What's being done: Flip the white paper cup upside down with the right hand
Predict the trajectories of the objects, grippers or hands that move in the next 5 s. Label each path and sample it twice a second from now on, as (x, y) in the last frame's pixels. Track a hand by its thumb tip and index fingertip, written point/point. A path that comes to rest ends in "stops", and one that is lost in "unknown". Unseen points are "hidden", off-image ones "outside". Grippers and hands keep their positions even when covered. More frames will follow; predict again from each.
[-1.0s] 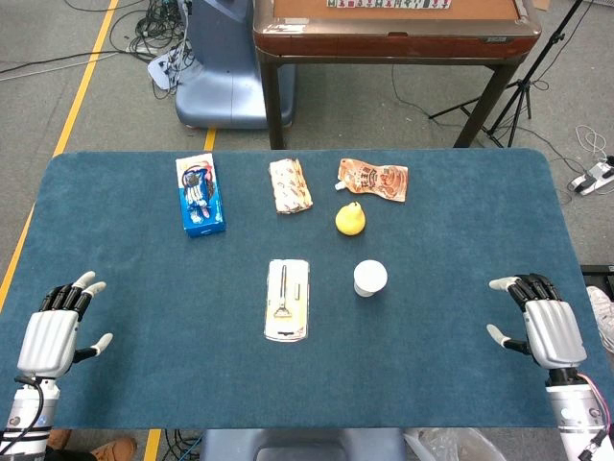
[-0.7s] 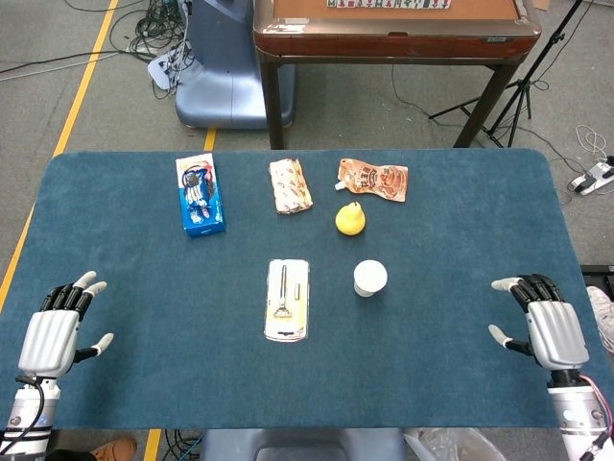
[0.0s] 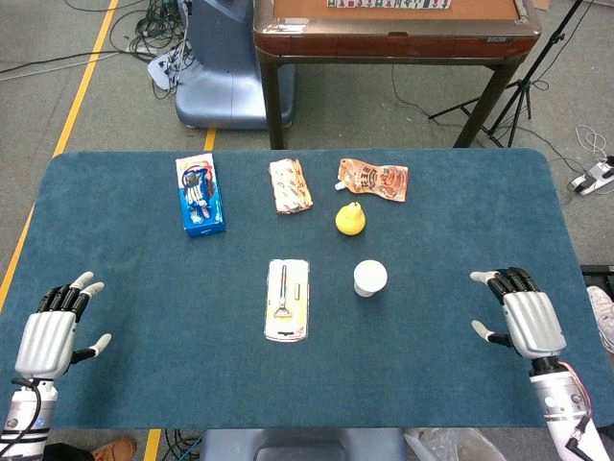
white paper cup: (370, 278) (370, 278) (370, 278) (370, 278) (370, 278) (375, 269) (378, 263) (373, 266) stops
left robot hand: (109, 336)/(103, 284) (106, 339)/(98, 287) (102, 341)/(94, 290) (101, 342)/(93, 291) (100, 342)/(92, 291) (100, 343)/(91, 292) (98, 344)/(89, 294) (96, 345)/(88, 294) (98, 346)/(89, 294) (100, 347)/(92, 295) (102, 347)/(95, 295)
right robot hand: (473, 322)/(472, 276) (413, 306)/(399, 254) (383, 297)/(366, 248) (377, 295)/(362, 253) (375, 292)/(363, 259) (380, 282)/(366, 253) (380, 275)/(363, 248) (372, 278)/(346, 239) (380, 282)/(359, 235) (396, 284)/(382, 242) (393, 282)/(381, 246)

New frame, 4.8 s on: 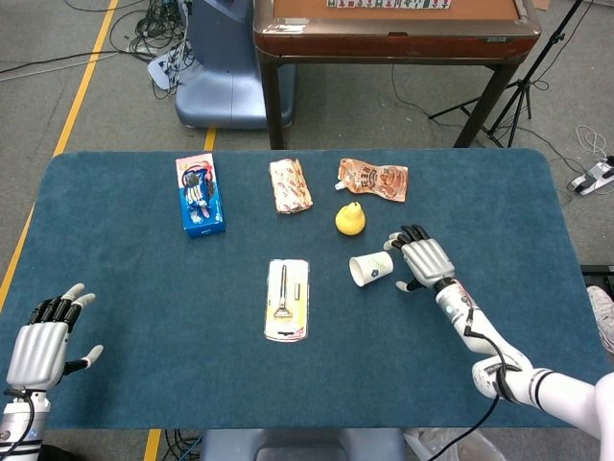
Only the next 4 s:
white paper cup: (371, 268) (371, 268) (371, 266) (371, 262) (365, 257) (356, 262) (352, 268) stops
right robot hand: (397, 283)/(385, 247) (388, 280)/(375, 246) (387, 276)/(374, 245) (384, 270)/(370, 243) (375, 263)/(355, 240) (362, 265)/(337, 238) (366, 266)/(337, 230) (396, 268)/(374, 223) (426, 293)/(416, 237)

